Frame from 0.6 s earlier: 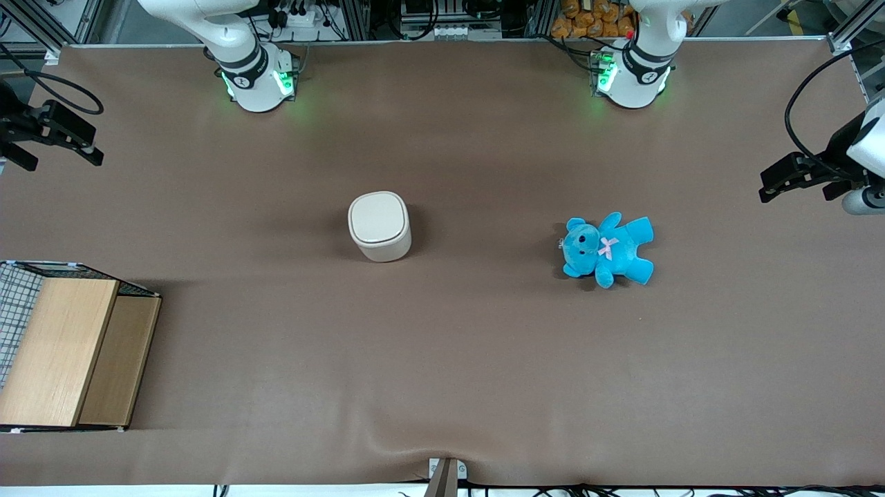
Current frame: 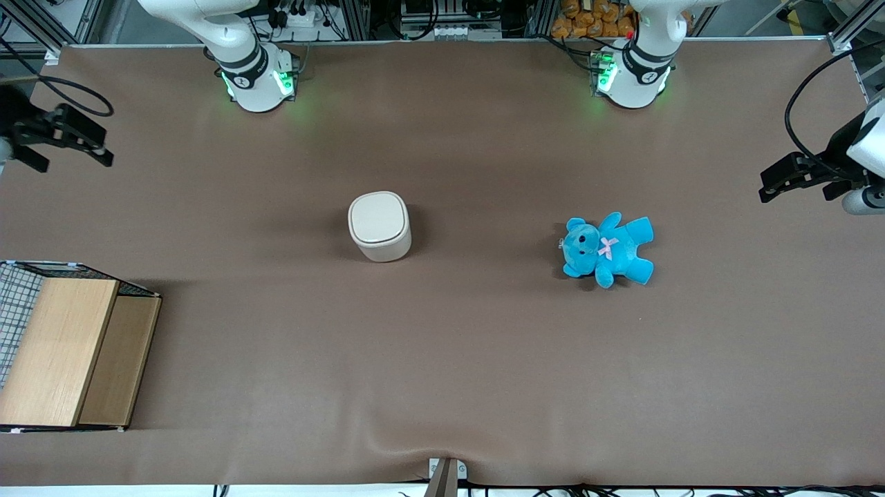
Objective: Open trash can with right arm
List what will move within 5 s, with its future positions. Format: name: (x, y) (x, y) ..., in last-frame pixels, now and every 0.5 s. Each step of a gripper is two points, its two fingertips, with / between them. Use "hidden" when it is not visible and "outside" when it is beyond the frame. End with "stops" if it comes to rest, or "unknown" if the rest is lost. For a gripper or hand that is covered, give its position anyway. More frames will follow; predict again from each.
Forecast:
gripper: (53, 168)/(112, 162) (164, 198)/(218, 185) (288, 222)/(330, 214) (340, 227)/(348, 225) (350, 224)/(352, 223) (353, 225)/(355, 225) (353, 225)/(355, 225) (333, 215)/(348, 212) (208, 207)/(258, 207) (93, 183)/(150, 181) (57, 170)/(115, 168)

